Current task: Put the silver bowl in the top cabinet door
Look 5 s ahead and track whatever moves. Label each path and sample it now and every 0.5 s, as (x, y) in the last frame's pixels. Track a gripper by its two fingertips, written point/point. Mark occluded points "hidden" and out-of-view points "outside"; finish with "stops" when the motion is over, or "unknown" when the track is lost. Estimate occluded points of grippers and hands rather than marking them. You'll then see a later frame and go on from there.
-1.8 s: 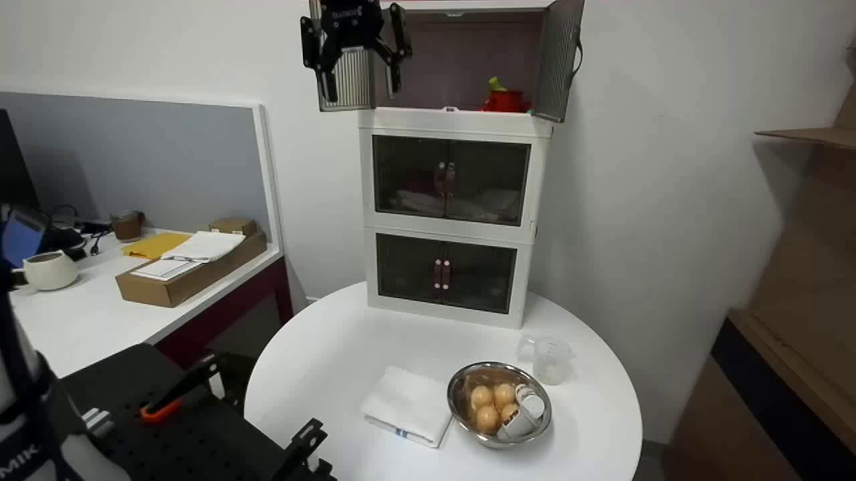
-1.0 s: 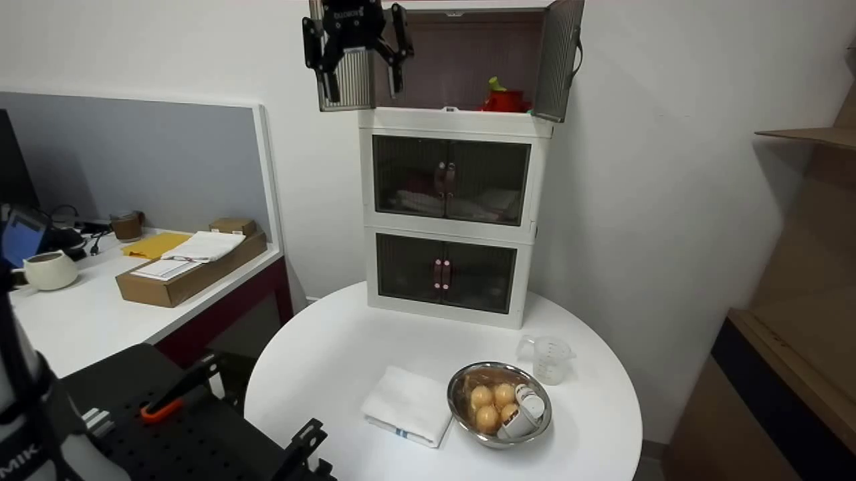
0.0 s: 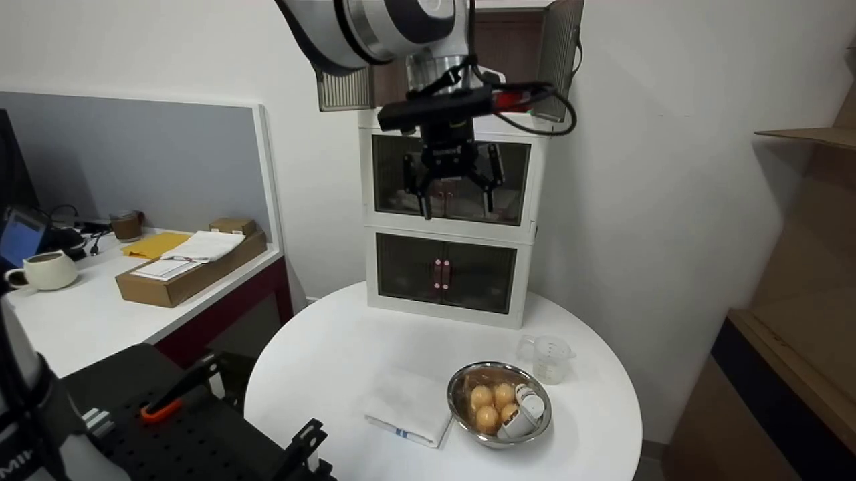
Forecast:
silver bowl: (499, 405) (499, 405) (499, 405) (499, 405) (499, 405) (499, 405) (498, 404) (498, 404) (502, 401) (507, 380) (504, 330)
gripper: (487, 216)/(433, 221) (485, 282)/(433, 280) (485, 288)/(433, 285) (470, 314)/(423, 311) (476, 349)/(430, 345) (477, 374)/(433, 369) (480, 393)/(436, 390) (475, 397)/(443, 397) (460, 397)/(451, 397) (464, 377)/(462, 378) (467, 337)/(464, 338)

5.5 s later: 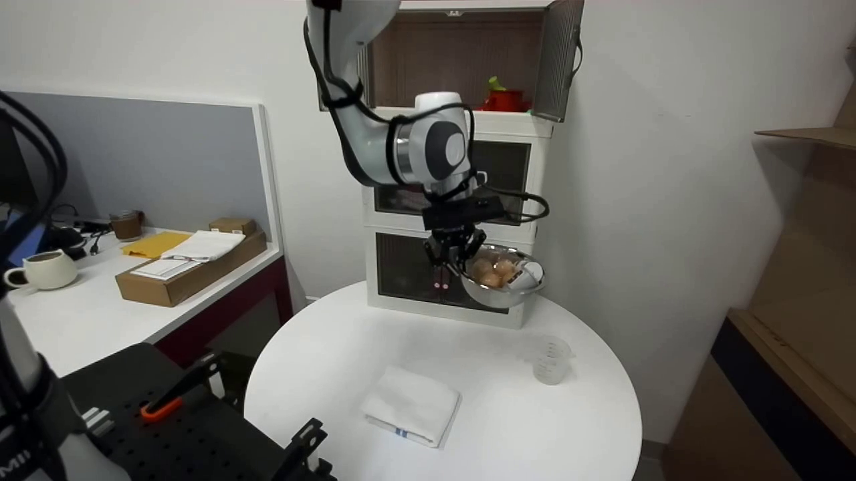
silver bowl: (500, 277) (493, 223) (484, 165) (481, 117) (475, 90) (453, 89) (435, 88) stops
gripper: (461, 277)/(459, 277) (455, 228)/(453, 229) (449, 165)/(447, 166) (451, 109)/(449, 110) (448, 89)/(446, 90) (428, 89)/(427, 90) (412, 90)/(410, 90) (403, 89)/(402, 90) stops

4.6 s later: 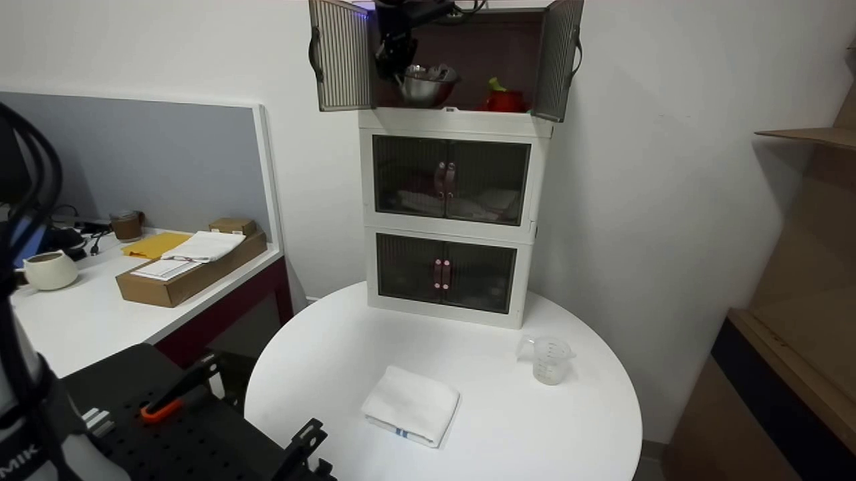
gripper: (403, 89)/(401, 90) (402, 87)/(401, 87) (409, 87)/(407, 88) (414, 89)/(412, 90) (412, 90)/(410, 90) (414, 88)/(412, 89) (414, 89)/(412, 90) (402, 89)/(400, 89) (407, 84)/(390, 91) (416, 77)/(388, 88) (457, 61)/(423, 72)

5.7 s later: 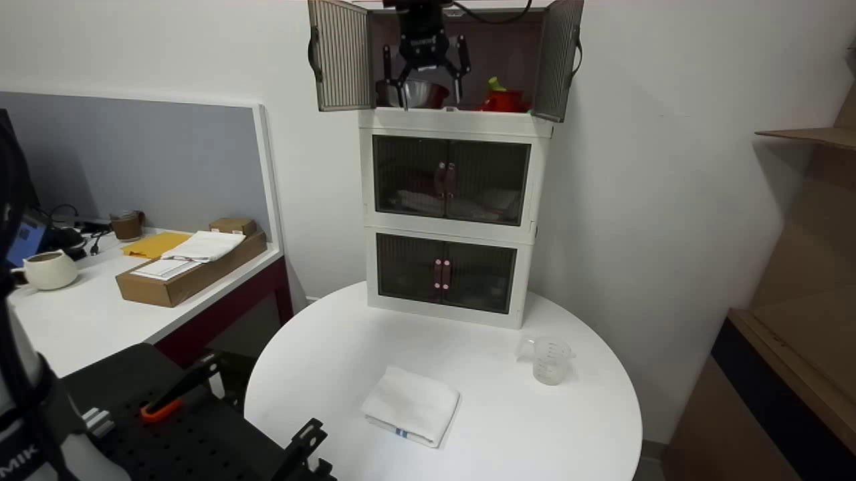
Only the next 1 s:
gripper: (457, 104)/(410, 112) (431, 182)/(387, 183) (416, 186)/(374, 183)

